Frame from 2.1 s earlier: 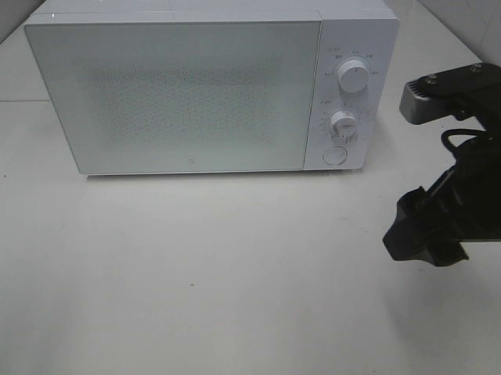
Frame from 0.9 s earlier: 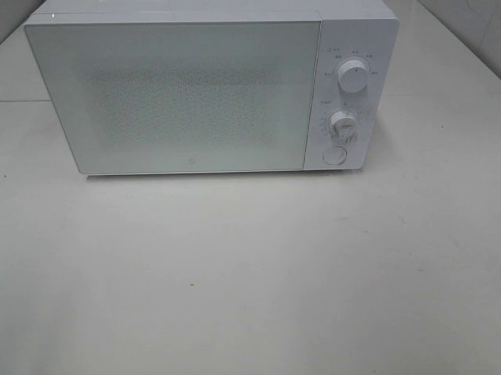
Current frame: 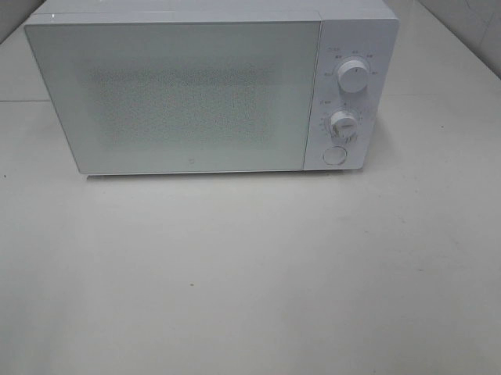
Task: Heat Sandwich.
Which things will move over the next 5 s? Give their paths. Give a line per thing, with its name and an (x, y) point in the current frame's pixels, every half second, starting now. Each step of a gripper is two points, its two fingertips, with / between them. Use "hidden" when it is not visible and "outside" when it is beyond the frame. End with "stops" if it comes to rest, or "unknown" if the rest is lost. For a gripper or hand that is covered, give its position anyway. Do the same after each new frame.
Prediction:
black robot gripper: outside outside outside outside outside outside (444, 133)/(449, 143) (399, 153)/(404, 162) (378, 163)/(383, 170) (357, 174)/(362, 178) (359, 169)/(364, 173)

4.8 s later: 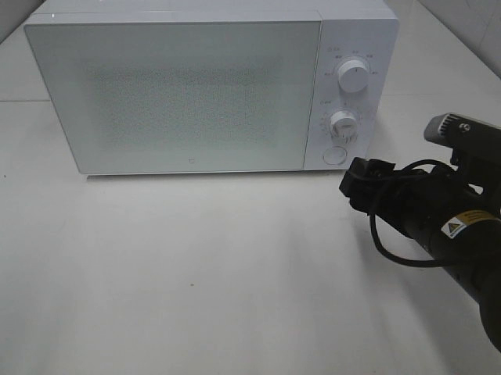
white microwave door: (183, 98) (183, 98) (183, 98) (183, 98) (183, 98) (183, 98) (183, 98) (183, 98) (183, 98) (183, 98) (162, 137)
black robot gripper: (351, 173)/(355, 177) (372, 162)/(376, 167) (378, 168)/(380, 179) (376, 180)/(379, 192) (361, 181)/(364, 191) (345, 167)/(347, 176) (338, 158)/(339, 166) (336, 155)/(337, 162) (334, 153)/(335, 159) stops

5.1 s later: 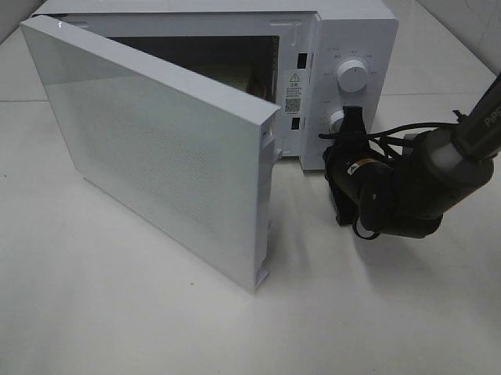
white microwave door: (157, 147) (112, 176) (106, 180) stops
black robot gripper: (332, 152)/(333, 158) (332, 152)/(333, 158) (331, 152)/(332, 158) (334, 152)/(335, 158) (335, 163)/(337, 169) (336, 170)/(339, 176) (338, 206)/(341, 211) (346, 247)/(352, 253) (366, 256)/(374, 262) (367, 253)/(374, 262) (376, 261)/(381, 270)

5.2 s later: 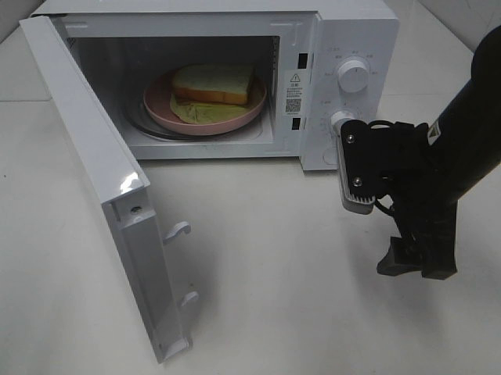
black robot gripper: (379, 264)/(384, 273) (366, 198)/(369, 206) (322, 173)/(325, 180) (283, 158)/(287, 165) (257, 151)/(261, 158) (233, 144)/(236, 153) (218, 136)/(221, 148) (217, 129)/(219, 143) (218, 128)/(220, 138) (220, 128)/(222, 136) (227, 131)/(229, 138)

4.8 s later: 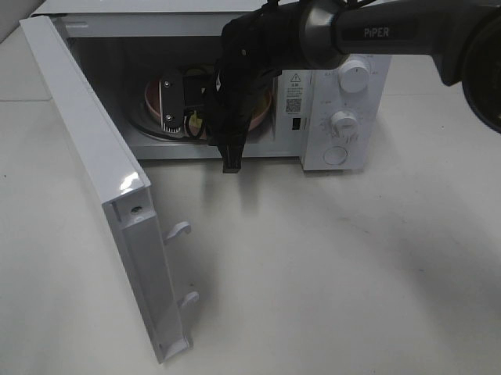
pink plate: (208, 101) (207, 108) (204, 116) (225, 137) (267, 159) (311, 181) (361, 195) (420, 199) (478, 195) (499, 186) hidden
sandwich: (215, 93) (214, 99) (212, 106) (233, 126) (275, 148) (320, 169) (371, 184) (431, 189) (483, 185) hidden hidden
black robot gripper: (222, 129)/(223, 135) (236, 135)/(238, 141) (254, 142)/(256, 148) (287, 162)/(289, 169) (329, 194)/(330, 202) (373, 227)/(372, 237) (418, 252)/(417, 265) (466, 264)/(466, 282) outside outside (499, 262)/(499, 270)

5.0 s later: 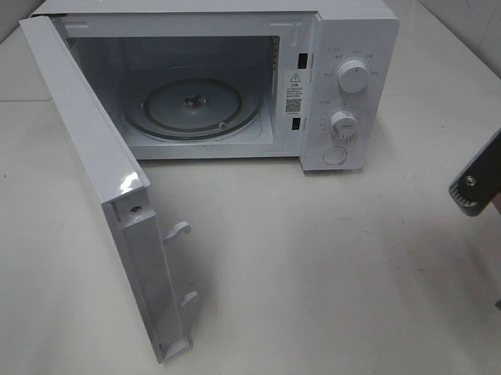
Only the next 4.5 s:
black robot gripper: (499, 262)/(499, 270) (499, 266)/(499, 273) (494, 268)/(492, 276) (488, 271)/(482, 279) (482, 273)/(473, 281) (479, 272)/(467, 282) (474, 265)/(453, 278) (482, 256)/(464, 264) outside outside

